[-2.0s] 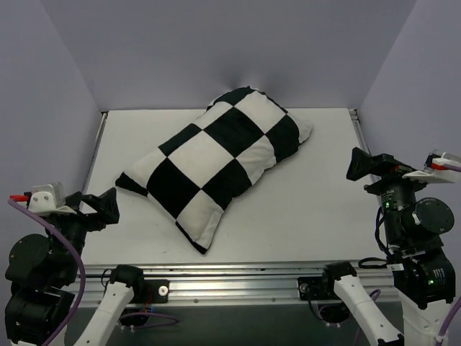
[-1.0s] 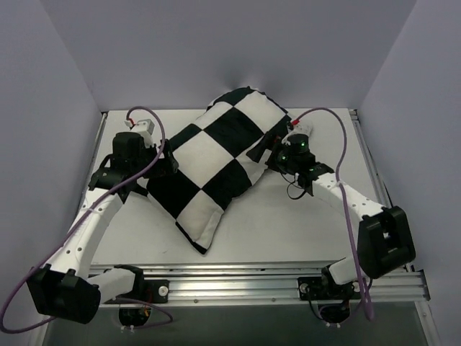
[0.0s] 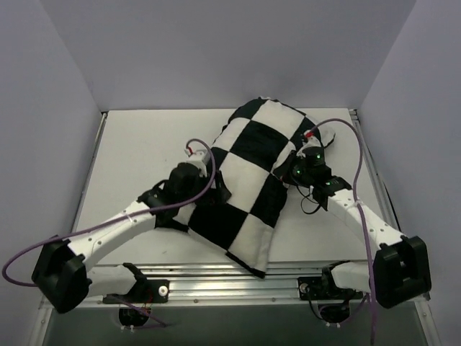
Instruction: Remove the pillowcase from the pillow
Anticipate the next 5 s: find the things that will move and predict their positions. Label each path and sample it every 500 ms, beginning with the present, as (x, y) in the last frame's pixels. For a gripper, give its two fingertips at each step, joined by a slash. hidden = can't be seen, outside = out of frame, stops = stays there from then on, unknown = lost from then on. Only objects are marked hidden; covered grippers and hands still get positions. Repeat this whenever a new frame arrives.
black and white checkered pillowcase: (249, 182) (251, 195) (252, 194) (261, 193) (272, 180) (251, 206) (240, 209) (236, 209) (246, 190) (248, 188) (256, 185)
robot's left gripper: (211, 193)/(231, 195) (200, 176)/(221, 176) (213, 178)/(230, 174) (229, 181)/(243, 178) (229, 186)/(245, 182) (176, 194)/(194, 189) (171, 171)/(194, 168) (196, 134)/(216, 132) (178, 186)/(197, 181) (155, 184)/(177, 181) (180, 188)/(200, 183)
robot's right gripper: (273, 171)/(275, 172) (289, 164)/(313, 173) (279, 166)/(294, 177) (282, 149)/(283, 150) (241, 152)/(243, 152) (195, 180)/(211, 174) (219, 185)/(245, 177) (242, 212)/(267, 209) (257, 168)/(281, 171) (239, 158)/(266, 155) (248, 189)/(274, 189)

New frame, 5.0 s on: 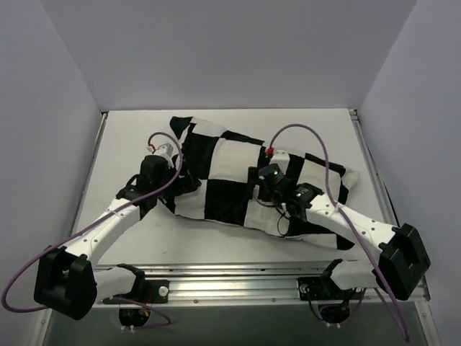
black and white checkered pillowcase: (256, 185) (282, 170) (282, 172) (282, 172) (282, 171) (282, 171) (275, 179) (275, 183) (275, 183) (277, 184) (279, 186)
robot's left gripper: (180, 188)/(200, 183) (190, 199)/(208, 199) (182, 175)/(199, 169) (194, 198)/(203, 195) (200, 199)/(200, 199) (197, 197)/(197, 197) (182, 213)/(182, 213) (193, 227)/(193, 227) (203, 233)/(203, 233) (195, 219)/(214, 216) (209, 200)/(214, 199)
robot's right gripper: (248, 189)/(274, 189) (280, 160)/(305, 165) (244, 173)/(269, 169) (212, 184)/(237, 177) (212, 182)/(232, 178) (238, 178)/(242, 178) (268, 170)/(270, 170) (210, 184)/(224, 180) (215, 185)/(219, 184) (231, 185)/(233, 185) (227, 188)/(229, 188)

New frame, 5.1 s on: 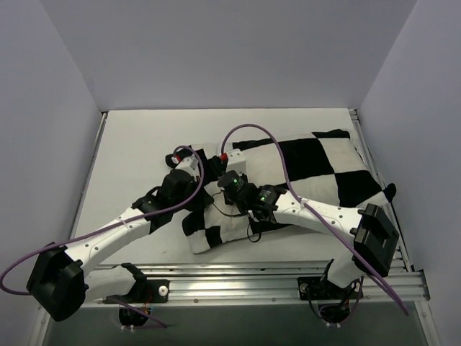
robot's left gripper: (213, 199)/(213, 199) (192, 197)/(192, 197) (182, 212)/(182, 212) (186, 203)/(200, 196) (222, 193)/(236, 190) (194, 205)/(209, 200) (199, 210)/(208, 206) (207, 207)/(207, 207) (207, 208)/(207, 208) stops
robot's right gripper: (227, 189)/(229, 188) (259, 174)/(261, 174) (262, 177)/(264, 177) (252, 180)/(254, 180) (251, 180)/(253, 180) (251, 180)/(253, 180) (248, 183)/(251, 182) (211, 193)/(225, 186) (216, 202)/(228, 196) (212, 201)/(238, 191) (224, 194)/(226, 193)

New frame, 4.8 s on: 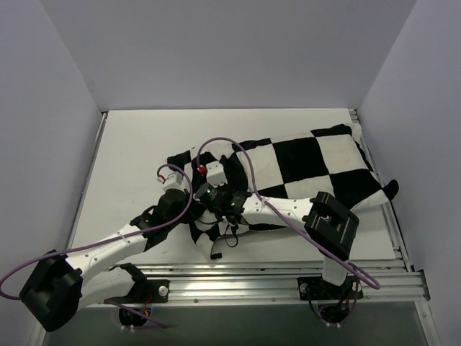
black and white checkered pillowcase: (280, 185) (287, 181) (295, 178) (298, 179) (299, 179) (295, 184) (307, 186) stops
white pillow: (279, 185) (286, 181) (292, 178) (295, 179) (295, 180) (292, 186) (297, 192) stops
robot's left gripper: (204, 208)/(204, 208) (205, 203)/(205, 203) (210, 206)/(210, 206) (227, 210)/(227, 210) (233, 207)/(238, 206) (206, 211)/(223, 208) (212, 187)/(231, 188) (215, 184)/(221, 185) (201, 192)/(201, 192) (205, 202)/(210, 200) (195, 189)/(213, 186)
robot's right gripper: (216, 198)/(227, 194) (238, 180)/(240, 180) (255, 170)/(258, 171) (244, 169)/(246, 169) (245, 158)/(248, 159) (250, 185)/(252, 185) (248, 205)/(250, 205) (249, 204)/(252, 203) (267, 202)/(269, 202) (258, 207)/(260, 206) (247, 192)/(265, 186)

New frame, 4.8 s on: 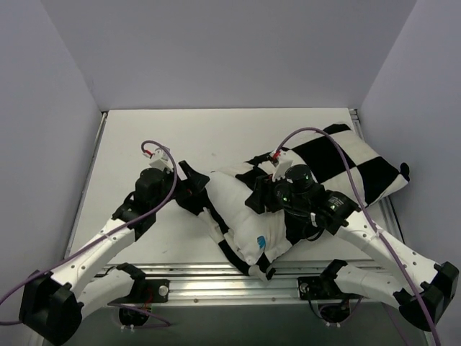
black and white checkered pillowcase: (309, 188) (308, 189) (301, 186) (279, 175) (266, 169) (266, 167) (258, 157) (254, 152) (251, 149) (203, 153) (169, 156)
white pillow: (297, 195) (297, 195) (291, 192) (272, 181) (261, 174) (261, 172) (250, 174) (246, 177) (243, 180) (220, 174) (203, 170)
robot's left gripper: (191, 183)/(208, 178) (227, 205)/(246, 212) (241, 209)/(260, 222) (240, 203)/(242, 204) (241, 201)/(241, 201) (239, 202)/(239, 202) (219, 208)/(219, 208) (206, 225)/(220, 229) (190, 177)/(211, 179) (209, 220)/(226, 221) (197, 206)/(216, 207)
robot's right gripper: (246, 202)/(259, 197) (273, 178)/(299, 179) (277, 184)/(302, 186) (245, 158)/(267, 156) (250, 181)/(274, 176) (260, 196)/(266, 195) (280, 172)/(282, 172) (271, 167)/(282, 171) (274, 162)/(293, 167) (235, 160)/(253, 159) (238, 153)/(264, 148)

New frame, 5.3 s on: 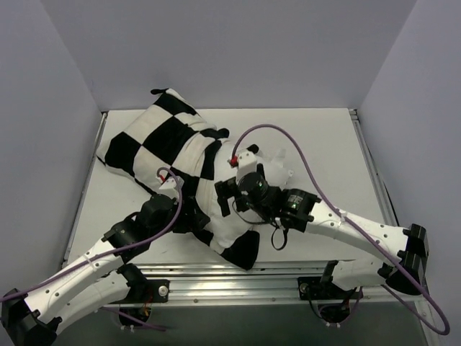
black and white checkered pillowcase: (169, 156) (170, 156) (170, 156) (170, 157) (189, 167) (191, 163) (189, 163) (199, 162) (211, 162) (207, 162) (203, 159)
white pillow: (203, 170) (203, 170) (203, 170) (208, 167) (229, 182) (232, 192) (234, 194) (240, 198) (249, 203) (247, 205) (240, 203)
robot's left gripper: (190, 217)/(209, 218) (191, 221)/(209, 221) (202, 219)/(212, 220) (186, 204)/(186, 204) (181, 195)/(181, 195) (175, 184)/(195, 181) (204, 169)/(223, 175) (213, 161)/(213, 161) (201, 149)/(201, 149) (192, 155)/(200, 153) (154, 175)/(175, 169)
robot's right gripper: (218, 199)/(246, 186) (231, 217)/(235, 216) (231, 216)/(233, 215) (253, 197)/(256, 197) (281, 199)/(284, 198) (249, 220)/(269, 207) (234, 187)/(261, 176) (243, 181)/(245, 180) (268, 190)/(270, 189) (266, 199)/(270, 197) (238, 187)/(263, 172)

